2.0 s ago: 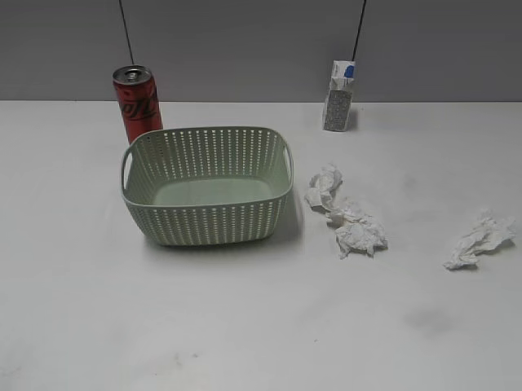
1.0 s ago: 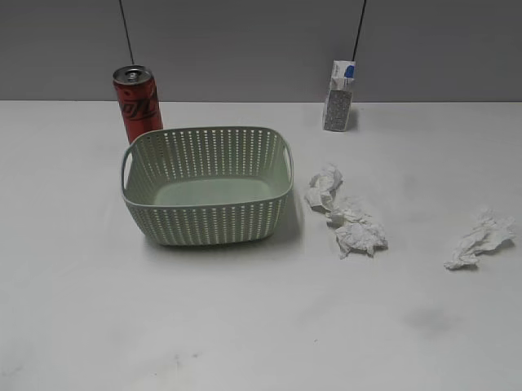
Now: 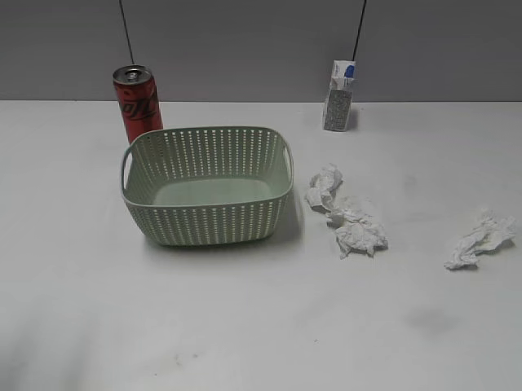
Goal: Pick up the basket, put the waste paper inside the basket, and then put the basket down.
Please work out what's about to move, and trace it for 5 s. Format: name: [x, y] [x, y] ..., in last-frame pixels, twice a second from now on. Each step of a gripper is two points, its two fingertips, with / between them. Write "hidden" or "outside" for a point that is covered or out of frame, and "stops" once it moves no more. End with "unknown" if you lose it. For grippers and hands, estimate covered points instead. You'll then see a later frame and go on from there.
green perforated plastic basket: [207, 186] [207, 186] [207, 186] [204, 188] [185, 203] [165, 222] [157, 230] stops
long crumpled white paper: [481, 240] [481, 240] [481, 240] [481, 240] [481, 240] [481, 240] [481, 240] [427, 201] [312, 123] [200, 219] [185, 246]
robot's left gripper: outside [27, 111]/[68, 111] [99, 162]/[131, 165] [125, 190]/[144, 192] [120, 191]/[120, 191] [80, 227]/[80, 227] stops
robot's right gripper: outside outside outside outside outside outside [454, 241]/[504, 256] [467, 248]/[468, 249] [297, 128]/[297, 128] [194, 165]/[242, 149] [349, 188]/[392, 179]

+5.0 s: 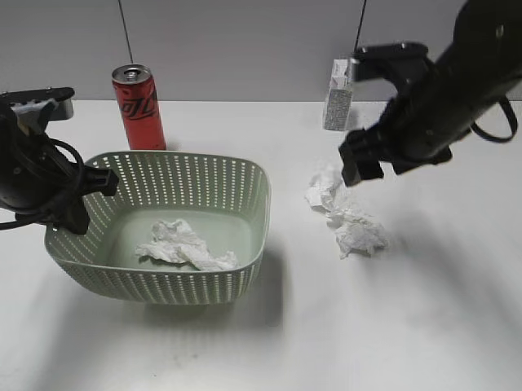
green perforated plastic basket: [158, 227] [159, 225] [160, 222] [162, 219] [162, 219] [164, 218] [164, 219] [164, 220] [165, 221] [165, 221] [179, 193]
long crumpled white paper: [185, 246] [186, 244] [187, 242] [187, 240] [181, 248] [184, 247] [184, 247] [184, 248] [184, 249] [184, 250] [195, 220]
wide crumpled white paper: [357, 230] [359, 234] [291, 173] [217, 117] [214, 212] [215, 201] [215, 202] [215, 202] [216, 202] [216, 203] [227, 177]
small crumpled white paper: [324, 188] [324, 188] [324, 188] [324, 188] [324, 188] [324, 188] [326, 188] [309, 165] [263, 169] [198, 213] [191, 199]
robot's left gripper: [82, 226]/[82, 226] [83, 225]/[83, 225] [84, 222]/[84, 222] [86, 219]/[86, 219] [87, 219]/[87, 219] [89, 220]/[89, 220] [89, 220]/[89, 220] [88, 223]/[88, 223] [90, 223]/[90, 223] [90, 223]/[90, 223] [100, 201]/[100, 201]
robot's right gripper: [345, 180]/[388, 170] [345, 236]/[381, 226] [357, 165]/[358, 165] [208, 137]/[215, 134] [241, 142]/[285, 125] [299, 161]/[336, 155] [301, 196]/[332, 186] [323, 204]/[323, 204] [227, 117]/[227, 117] [166, 158]/[208, 131] [345, 88]/[386, 68]

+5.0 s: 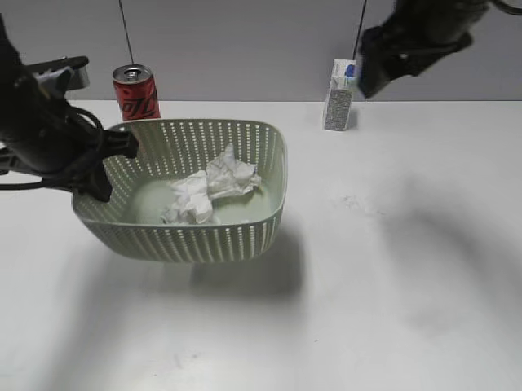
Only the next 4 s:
green perforated plastic basket: [180, 190] [252, 190] [266, 190] stops
long crumpled white paper: [197, 217] [254, 209] [264, 208] stops
wide crumpled white paper: [228, 174] [284, 179] [294, 180] stops
small crumpled white paper: [192, 196] [252, 194] [263, 194] stops
robot's left gripper: [105, 196]/[105, 196] [196, 179]/[196, 179] [176, 179]/[222, 178] [121, 131]/[171, 131] outside/[28, 80] outside stops
robot's right gripper: [363, 88]/[405, 70] [511, 94]/outside outside outside outside stops

